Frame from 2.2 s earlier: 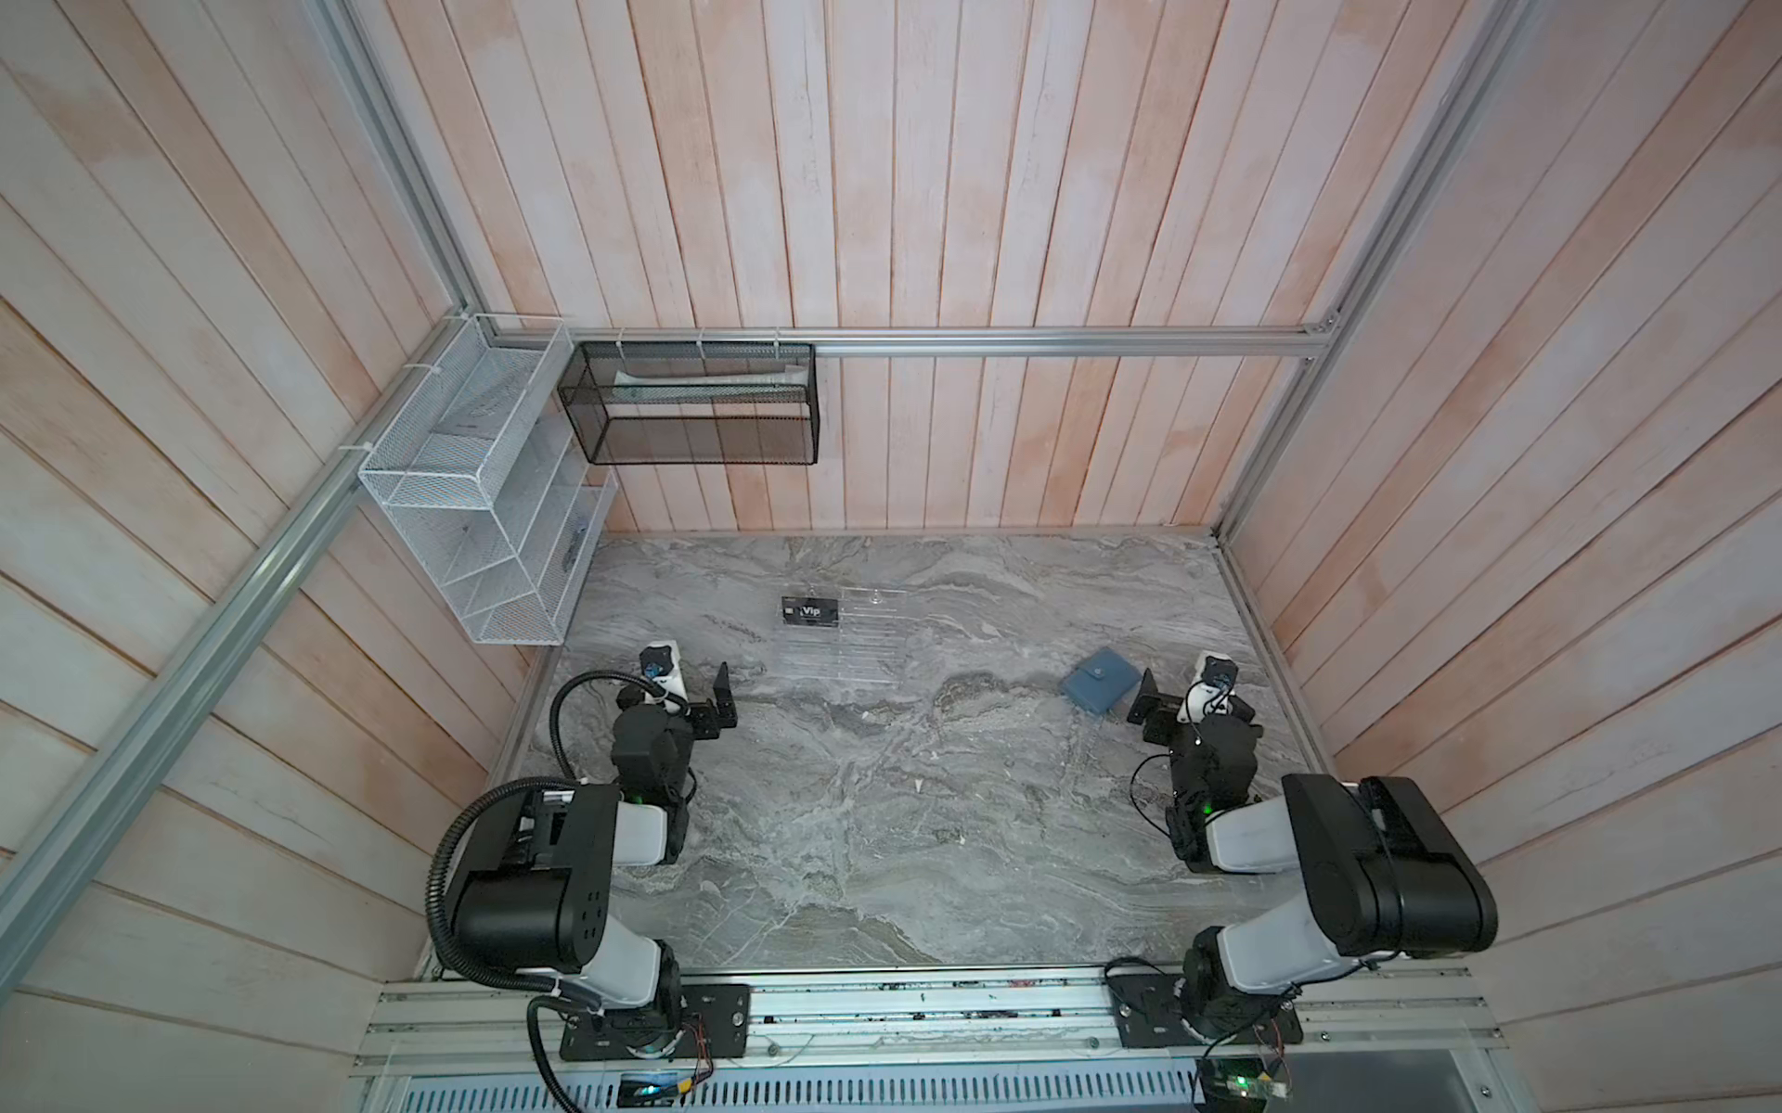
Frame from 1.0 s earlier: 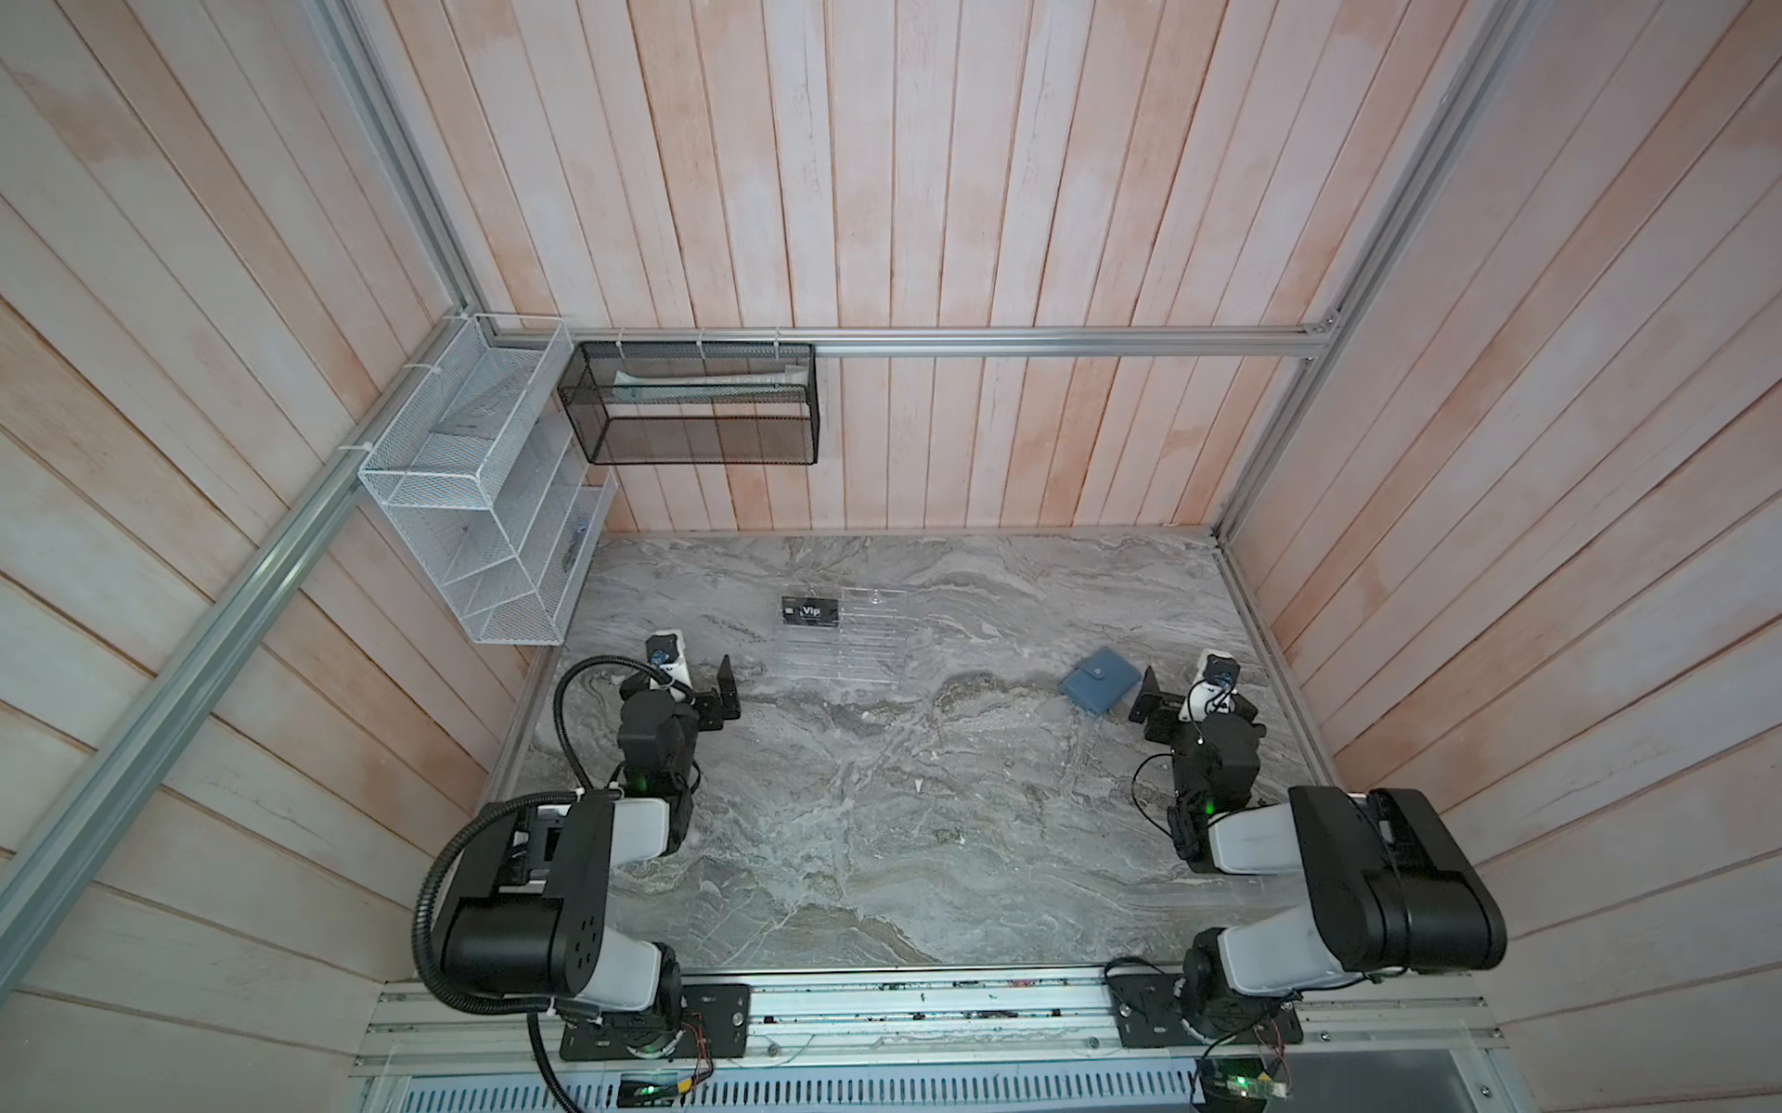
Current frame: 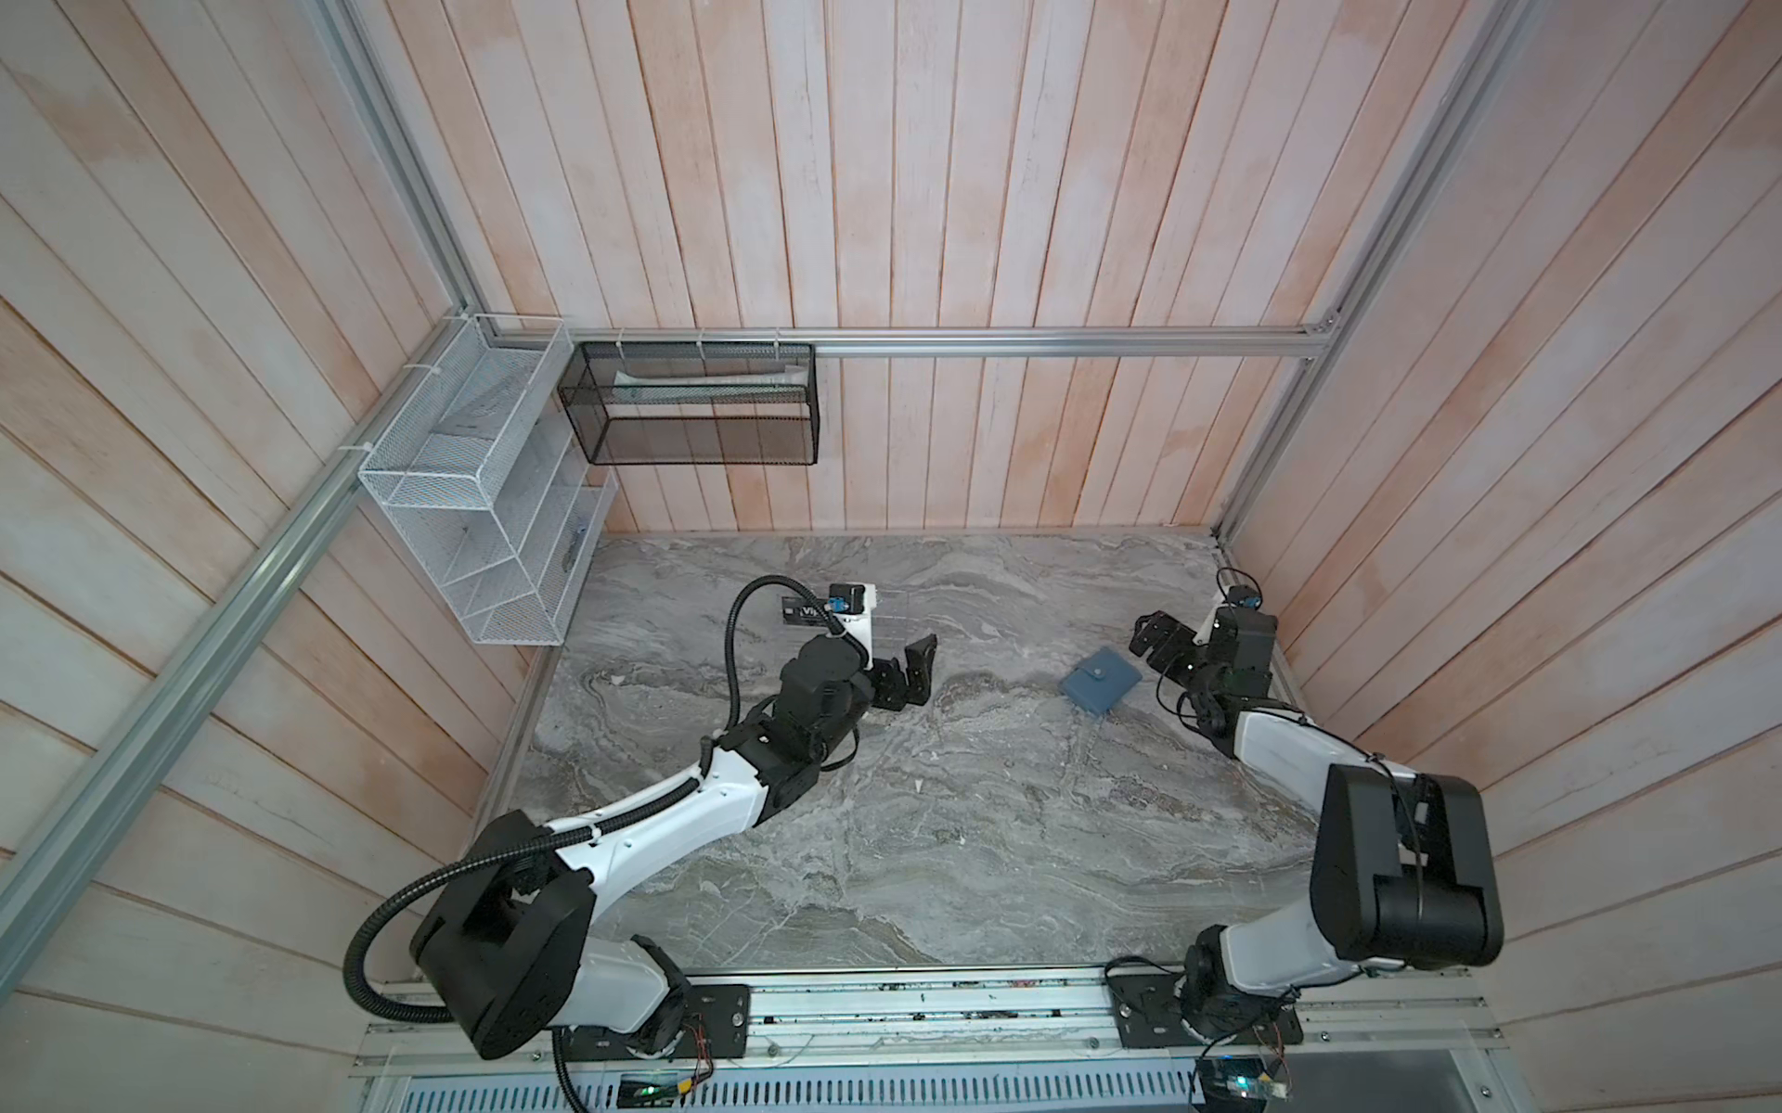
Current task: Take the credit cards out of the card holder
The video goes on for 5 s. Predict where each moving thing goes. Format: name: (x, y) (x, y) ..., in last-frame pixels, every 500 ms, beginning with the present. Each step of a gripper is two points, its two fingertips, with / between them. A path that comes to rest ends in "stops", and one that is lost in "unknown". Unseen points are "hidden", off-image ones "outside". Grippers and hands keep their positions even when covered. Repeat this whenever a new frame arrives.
blue card holder: (1100, 679) (1100, 679) (1071, 682) (1028, 680) stops
robot's left gripper: (867, 631)/(933, 639) (937, 627)/(995, 631) (955, 654)/(1009, 652) (928, 659)/(980, 649) (963, 666)/(1010, 653) (986, 655)/(1032, 644) (997, 668)/(1039, 651) stops
robot's right gripper: (1142, 621)/(1192, 653) (1109, 636)/(1147, 669) (1082, 645)/(1116, 672) (1016, 650)/(1055, 664) (1031, 662)/(1070, 677) (1020, 683)/(1055, 703) (1020, 684)/(1054, 706) (1030, 680)/(1059, 702) (1022, 678)/(1045, 696) stops

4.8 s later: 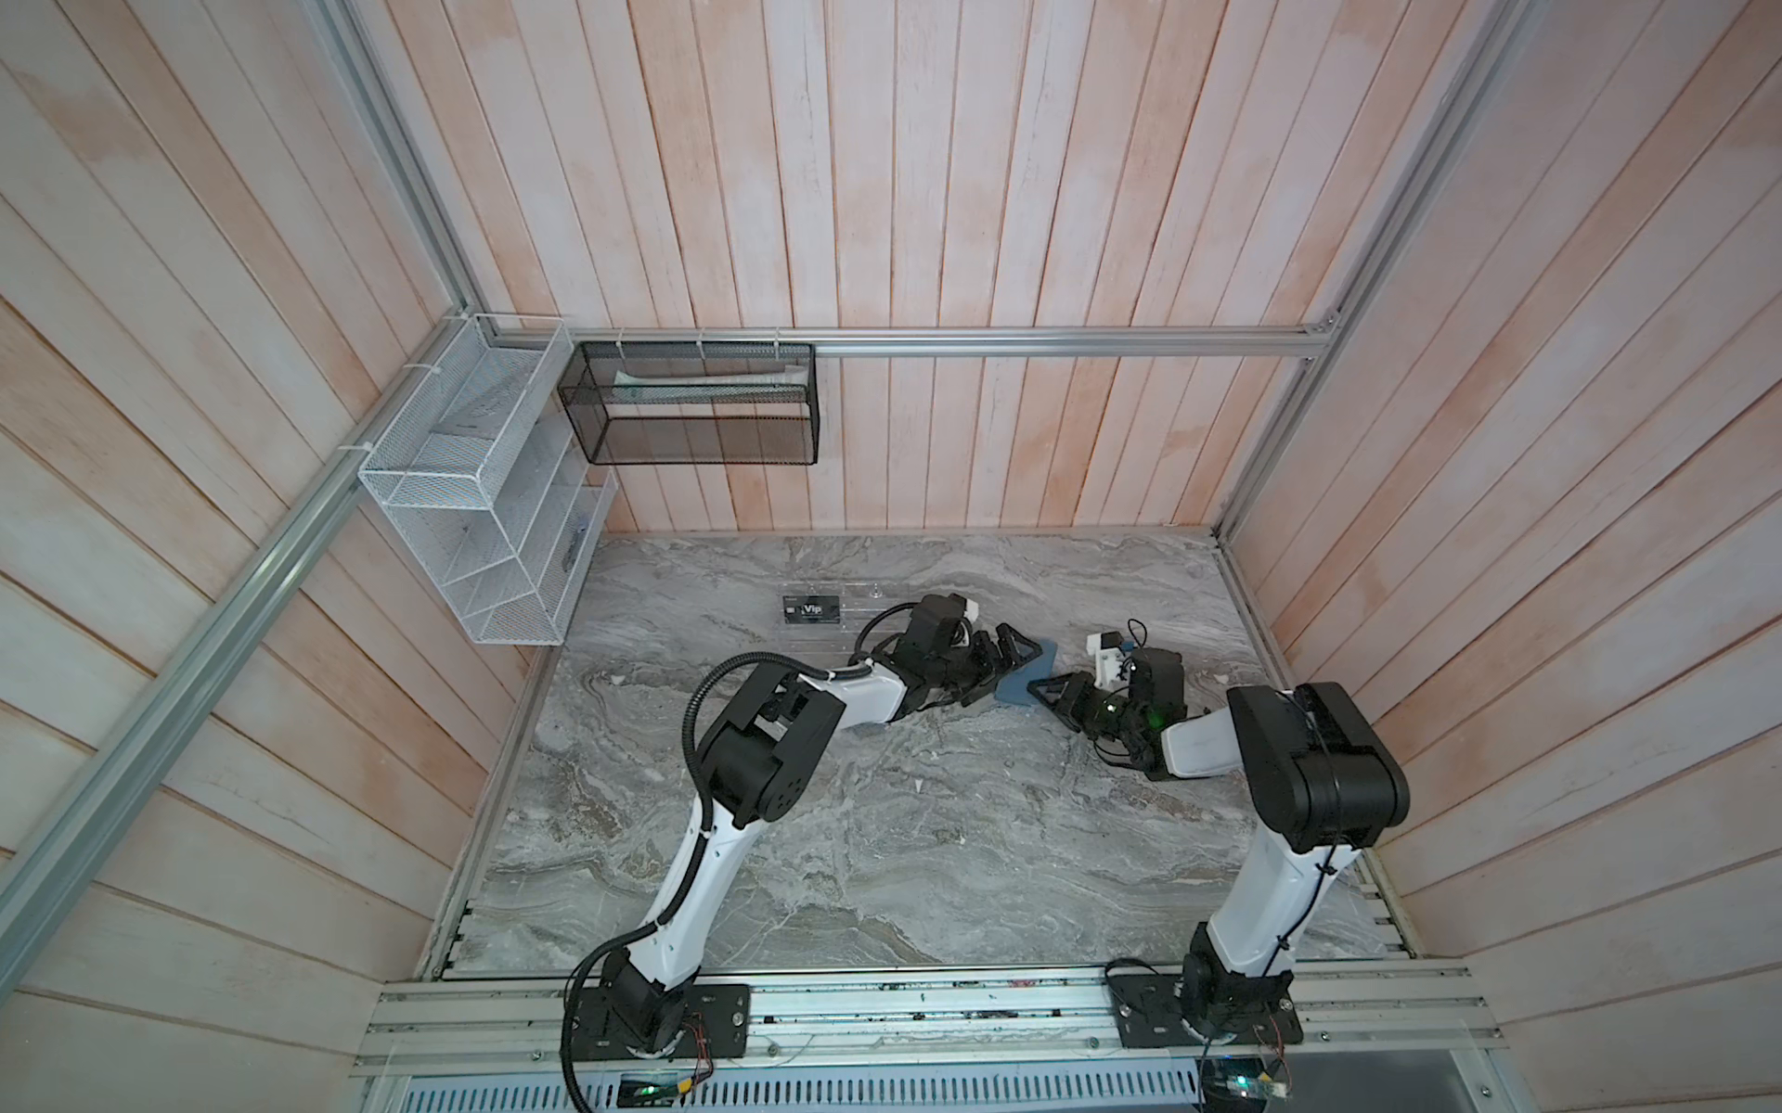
blue card holder: (1028, 673) (1033, 670) (1033, 668) (1012, 668) (998, 673) (990, 680) stops
robot's left gripper: (1004, 680)/(1042, 651) (1012, 679)/(1052, 649) (970, 651)/(1018, 628) (941, 694)/(992, 676) (945, 681)/(989, 666) (953, 684)/(983, 673) (961, 686)/(981, 679) stops
robot's right gripper: (1029, 686)/(1034, 691) (1040, 684)/(1044, 688) (1038, 684)/(1044, 686) (1007, 682)/(1015, 681) (1004, 689)/(1013, 687) (995, 699)/(1003, 697) stops

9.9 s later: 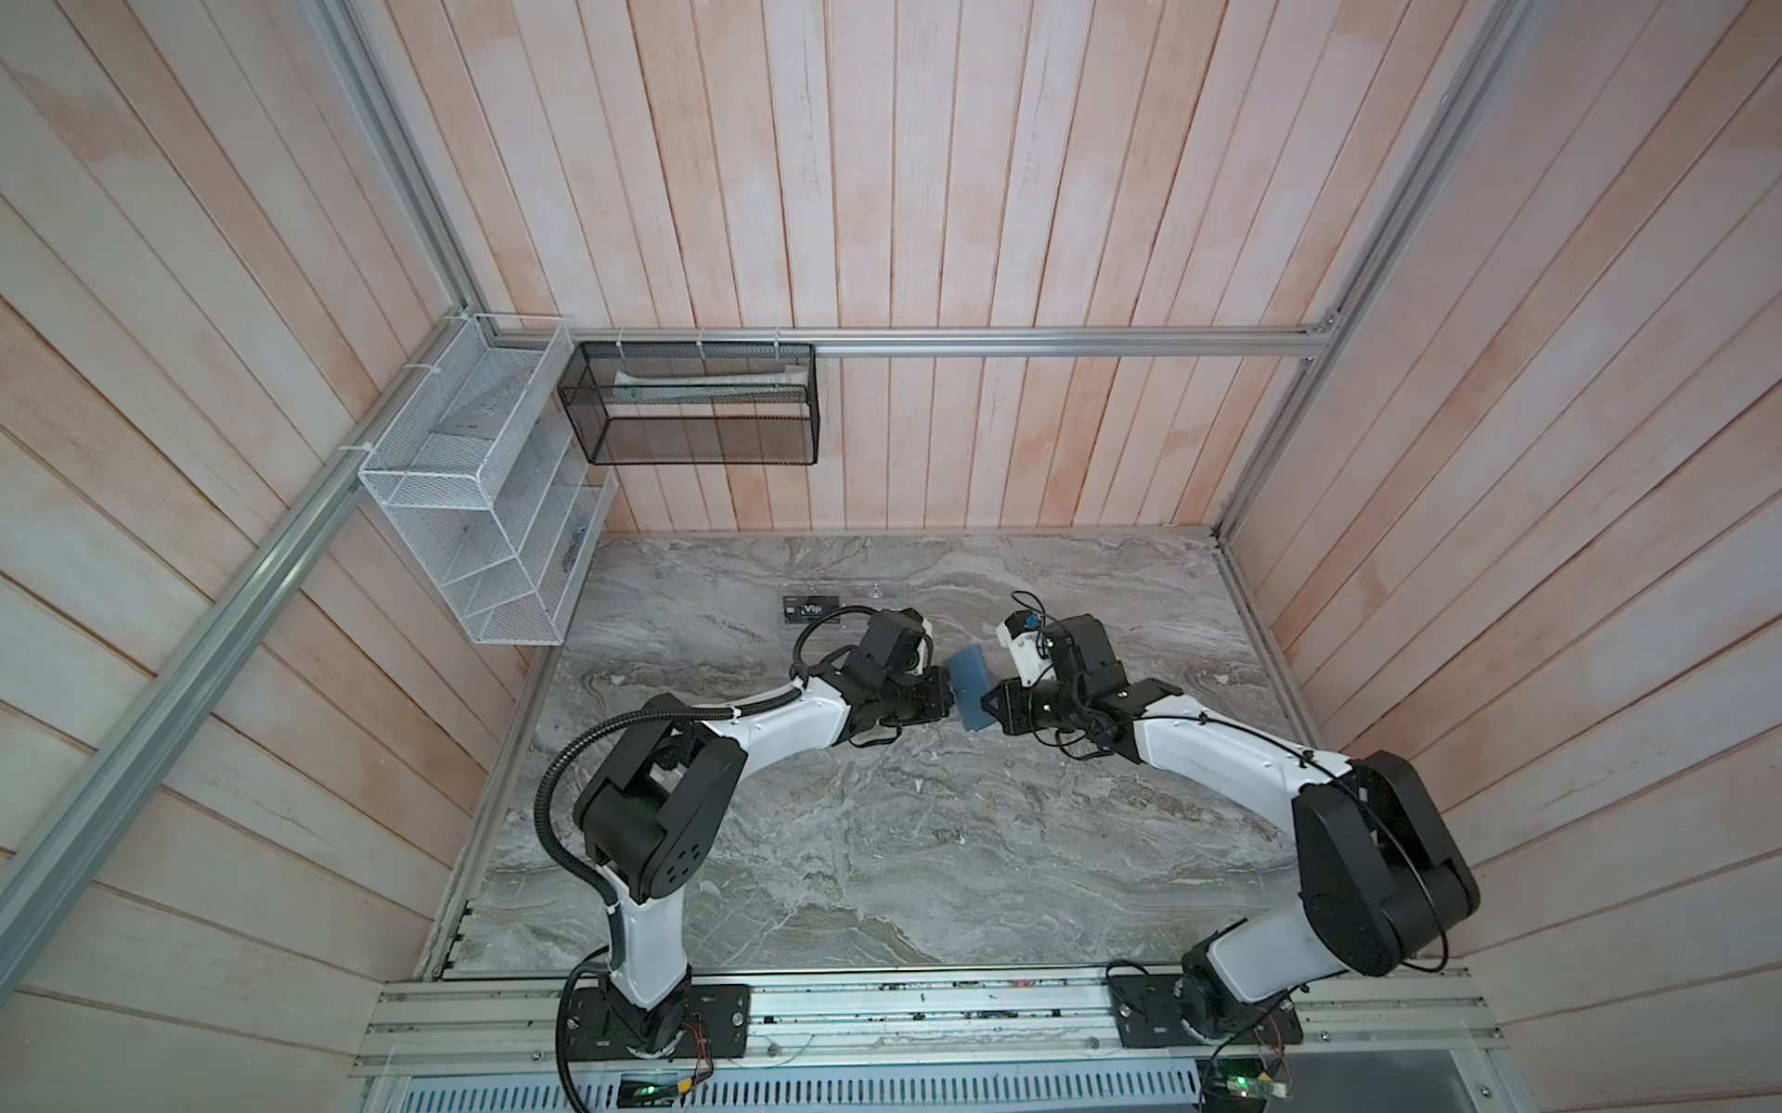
blue card holder: (972, 687) (972, 683) (961, 711) (940, 736) stops
robot's left gripper: (951, 700)/(952, 700) (932, 702)/(934, 702) (911, 725)/(913, 725) (911, 736)/(915, 735) (889, 751)/(911, 742) (890, 746)/(937, 719) (911, 741)/(949, 706) (921, 754)/(955, 715) (924, 753)/(954, 710) (903, 751)/(931, 707) (892, 744)/(919, 698)
robot's right gripper: (984, 701)/(991, 699) (987, 694)/(995, 693) (975, 732)/(982, 731) (958, 747)/(964, 747) (940, 752)/(945, 752) (946, 755)/(964, 756) (949, 745)/(984, 743) (956, 756)/(1005, 755) (965, 755)/(1014, 754) (955, 766)/(1005, 763) (928, 754)/(983, 746)

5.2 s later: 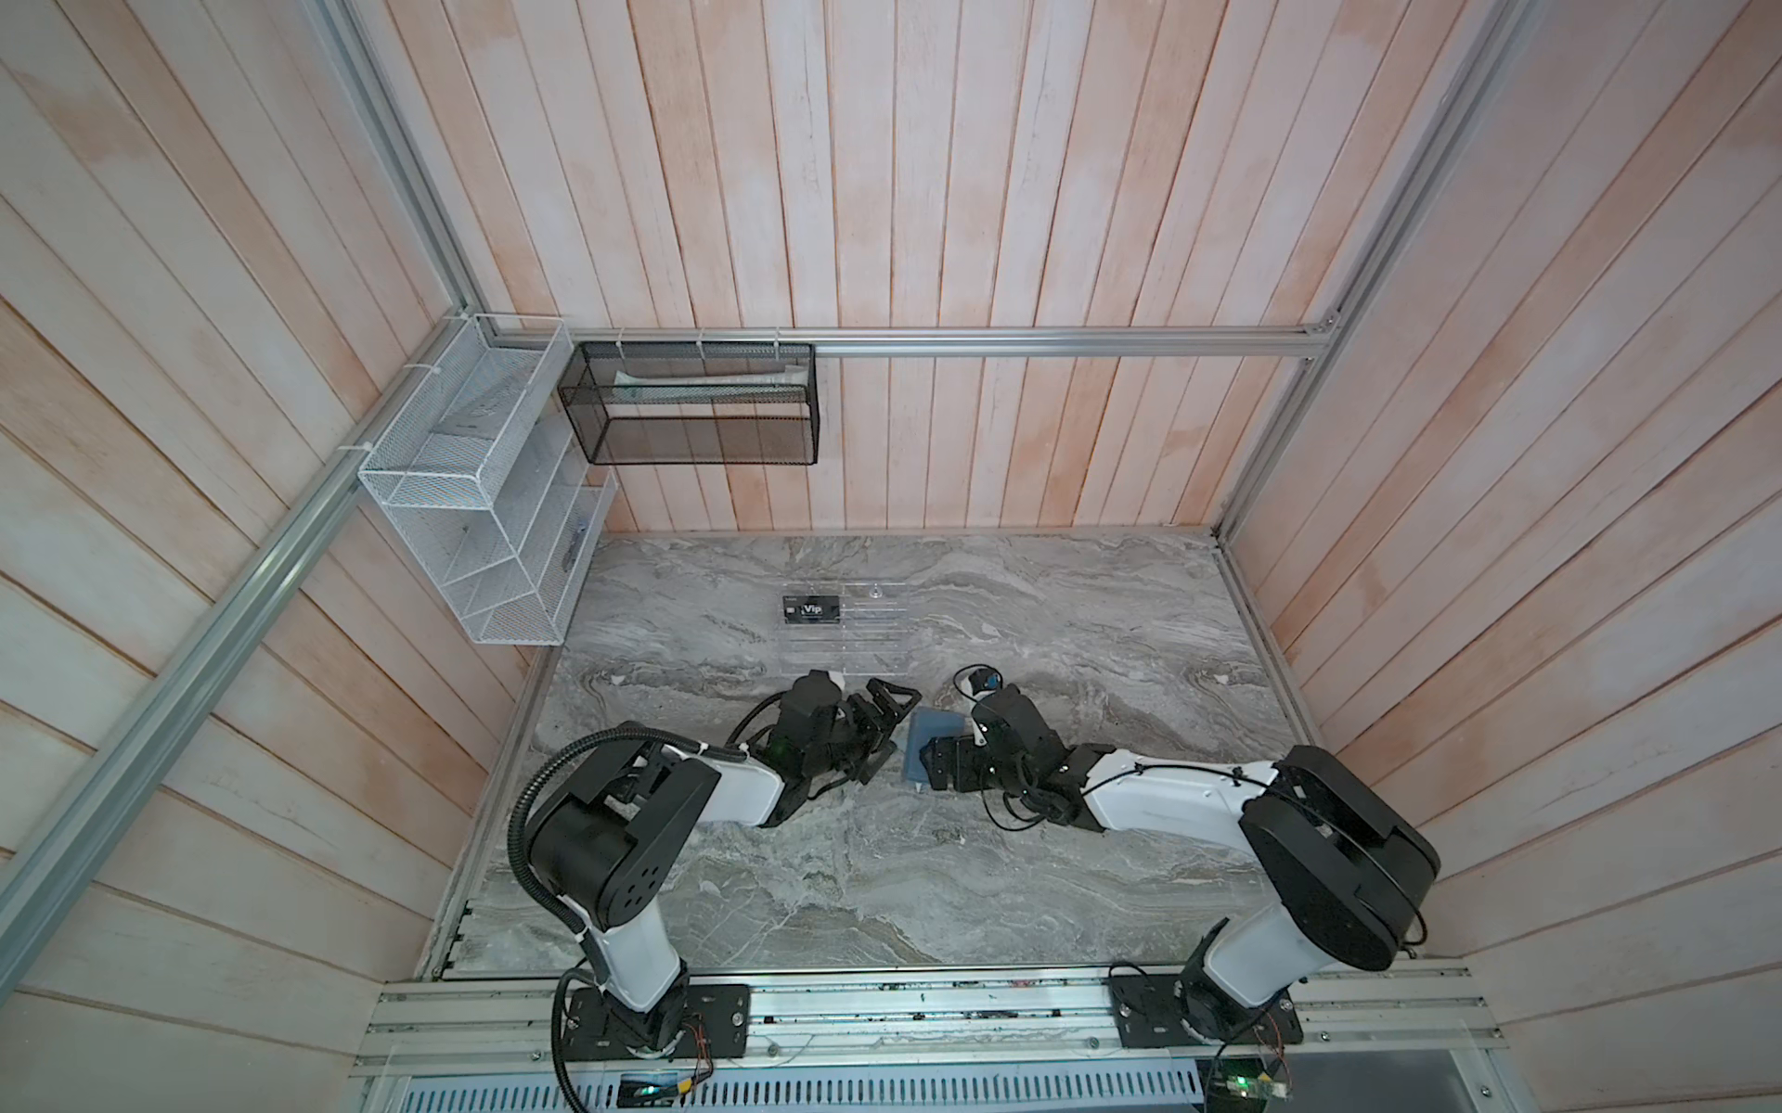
blue card holder: (933, 746) (935, 746) (933, 746) (933, 746) (937, 746) (947, 746) (961, 748) stops
robot's left gripper: (894, 742)/(918, 695) (894, 742)/(912, 692) (890, 741)/(904, 690) (889, 740)/(902, 688) (888, 740)/(900, 688) (887, 740)/(900, 688) (888, 740)/(901, 689) (893, 738)/(908, 687) (909, 738)/(923, 685) (948, 713)/(959, 660) (967, 743)/(978, 689)
robot's right gripper: (923, 752)/(980, 747) (912, 734)/(973, 738) (908, 741)/(971, 748) (918, 744)/(982, 751) (934, 747)/(999, 755) (969, 743)/(1035, 754) (999, 744)/(1064, 755) (987, 730)/(1048, 734) stops

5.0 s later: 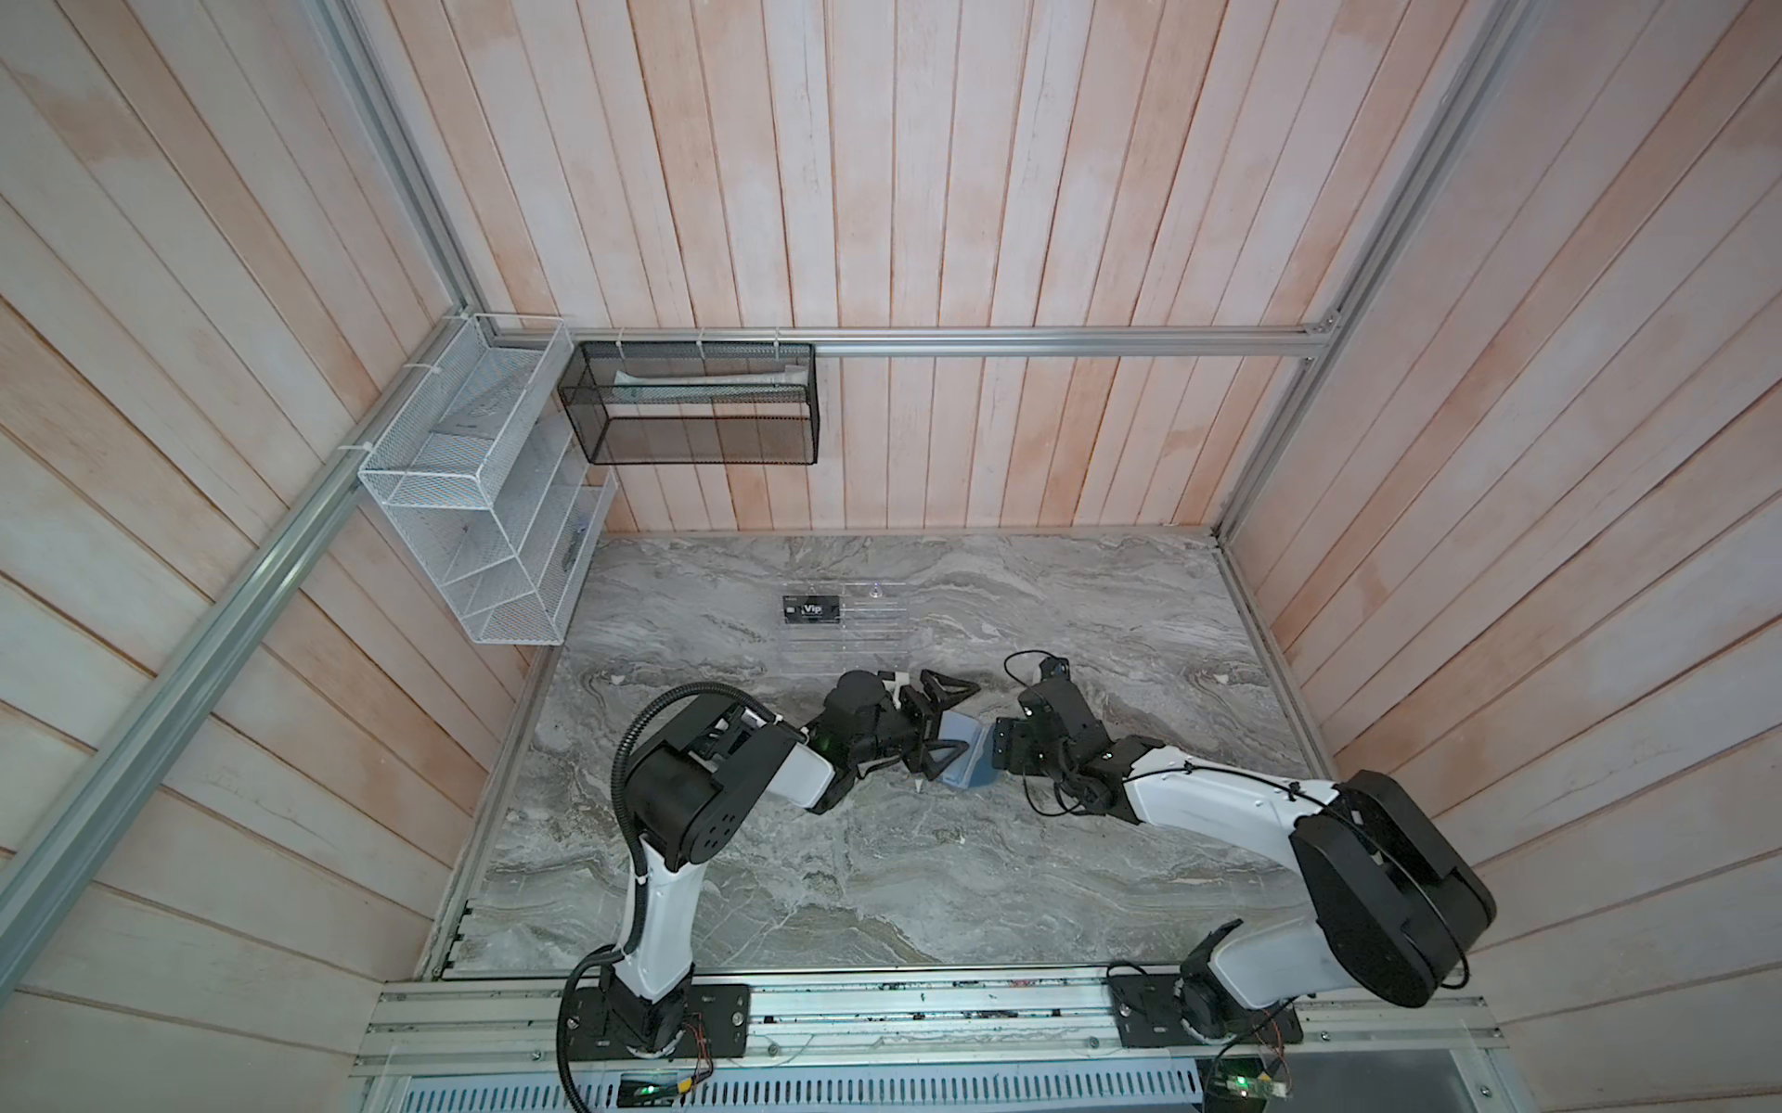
robot's left gripper: (967, 743)/(978, 689) (987, 755)/(996, 699) (987, 753)/(995, 698) (987, 753)/(993, 699) (988, 752)/(993, 699) (954, 753)/(960, 698) (938, 751)/(950, 696) (936, 731)/(958, 680) stops
robot's right gripper: (997, 733)/(1054, 737) (1008, 740)/(1063, 747) (1015, 738)/(1046, 744) (1003, 750)/(1010, 751) (997, 755)/(998, 755) (1005, 769)/(1006, 770) (1006, 739)/(1007, 739) stops

